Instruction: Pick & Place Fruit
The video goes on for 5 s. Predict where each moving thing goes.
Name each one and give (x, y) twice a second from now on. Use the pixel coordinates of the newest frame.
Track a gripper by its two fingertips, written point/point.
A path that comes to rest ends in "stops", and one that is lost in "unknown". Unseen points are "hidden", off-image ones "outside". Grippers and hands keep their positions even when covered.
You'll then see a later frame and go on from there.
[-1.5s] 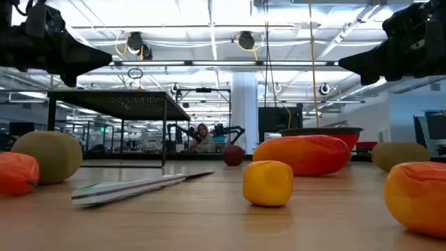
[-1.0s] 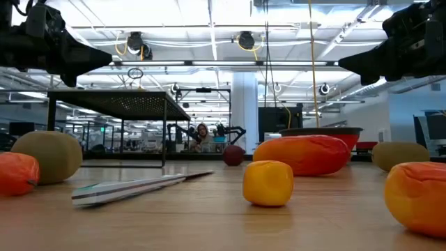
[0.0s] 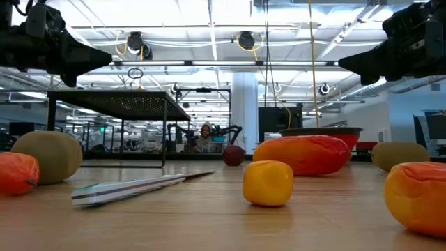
robot's right gripper: (340, 83)/(340, 83) (340, 83)/(340, 83) (340, 80)/(339, 80) (335, 41)/(335, 41) (332, 36)/(332, 36) (331, 61)/(331, 61) (350, 99)/(350, 99) (347, 108)/(347, 108) (338, 106)/(344, 107) (341, 108)/(354, 109) (341, 108)/(354, 109)

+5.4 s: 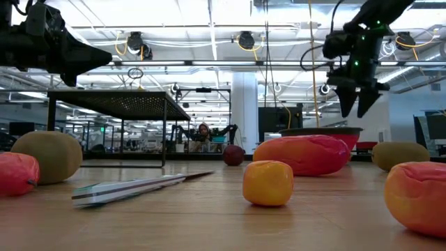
red colander with grey rim: (321, 144) (321, 144) (321, 144) (321, 144) (321, 143) (320, 137) (303, 91) (297, 74) (283, 61) (261, 60) (235, 56)
robot's left gripper: (111, 57)/(111, 55) (111, 57)/(111, 55) (111, 57)/(111, 55) (111, 57)/(111, 55) (111, 57)/(111, 55) (111, 57)/(111, 55) (111, 57)/(111, 55) (111, 57)/(111, 55) (111, 44)/(110, 39) stops
robot's right gripper: (346, 120)/(360, 120) (343, 137)/(359, 137) (345, 146)/(361, 146) (349, 151)/(357, 151) (346, 148)/(347, 148) (341, 134)/(341, 134) (320, 92)/(320, 92) (314, 80)/(314, 80) (301, 71)/(301, 71) (278, 70)/(278, 70) (249, 66)/(249, 66)

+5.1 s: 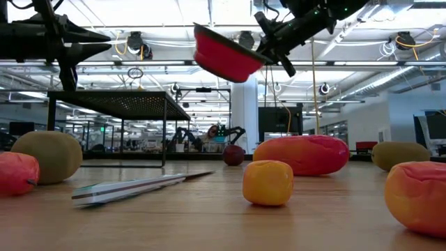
red colander with grey rim: (230, 54) (227, 53) (222, 41) (221, 36) (222, 31) (218, 21) (218, 20) (219, 20) (217, 24) stops
robot's left gripper: (110, 43)/(109, 38) (110, 38)/(108, 32) (107, 31)/(107, 26) (120, 17)/(121, 3) (143, 15)/(152, 6) (165, 14)/(176, 6) (169, 21)/(181, 13) (172, 19)/(183, 9) (168, 21)/(180, 13) (177, 27)/(188, 19) (185, 22)/(186, 21)
robot's right gripper: (247, 66)/(247, 66) (245, 66)/(245, 66) (241, 55)/(241, 55) (243, 49)/(243, 49) (247, 39)/(248, 39) (242, 25)/(243, 26) (241, 22)/(241, 22) (244, 24)/(244, 24) (244, 24)/(244, 24) (241, 21)/(241, 21) (238, 21)/(238, 21)

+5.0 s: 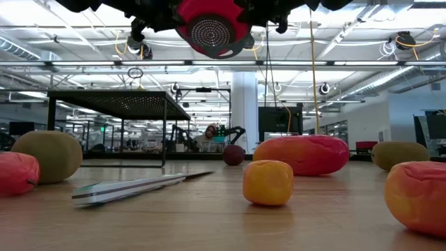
red colander with grey rim: (214, 23) (207, 27) (199, 31) (194, 36) (184, 45) (172, 55) (159, 66) (158, 76) (160, 83) (156, 85) (155, 85)
robot's left gripper: (185, 22)/(186, 21) (182, 29)/(182, 29) (176, 36)/(177, 36) (167, 43)/(167, 43) (158, 46)/(158, 46) (143, 52)/(143, 52) (128, 64)/(128, 64) (130, 74)/(130, 74) (132, 81)/(133, 81) (126, 83)/(126, 83) (126, 83)/(127, 82)
robot's right gripper: (238, 21)/(238, 21) (232, 32)/(237, 34) (230, 34)/(241, 39) (244, 34)/(255, 38) (253, 61)/(259, 64) (267, 58)/(268, 59) (283, 48)/(283, 48) (294, 40)/(294, 40) (299, 41)/(299, 41) (300, 45)/(300, 45) (300, 45)/(300, 45)

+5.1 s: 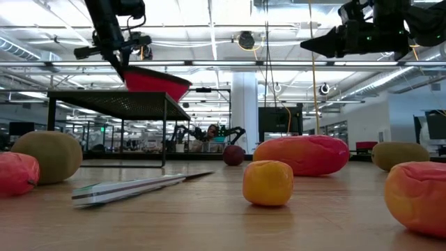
red colander with grey rim: (155, 85) (160, 74) (160, 86) (156, 87) (153, 87) stops
robot's left gripper: (129, 80)/(129, 80) (133, 71)/(133, 71) (132, 84)/(132, 84) (129, 86)/(129, 86) (123, 89)/(124, 88) (122, 89)/(123, 89) (119, 90)/(128, 87) (121, 90)/(136, 83) (122, 89)/(136, 83) (121, 90)/(135, 83) (117, 73)/(130, 65)

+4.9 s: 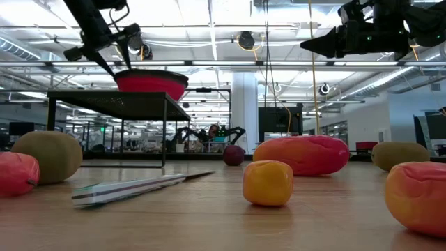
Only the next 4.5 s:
robot's left gripper: (118, 78)/(132, 70) (110, 67)/(125, 59) (121, 54)/(122, 53) (152, 24)/(152, 23) (158, 0)/(158, 0) (136, 0)/(136, 0) (107, 9)/(106, 9) (90, 19)/(89, 18) (88, 25)/(88, 25) (87, 21)/(86, 20)
robot's right gripper: (300, 46)/(300, 46) (300, 46)/(300, 46) (300, 46)/(300, 46) (300, 46)/(300, 46) (300, 46)/(300, 46) (299, 41)/(299, 41) (293, 26)/(293, 26) (290, 21)/(290, 21) outside outside

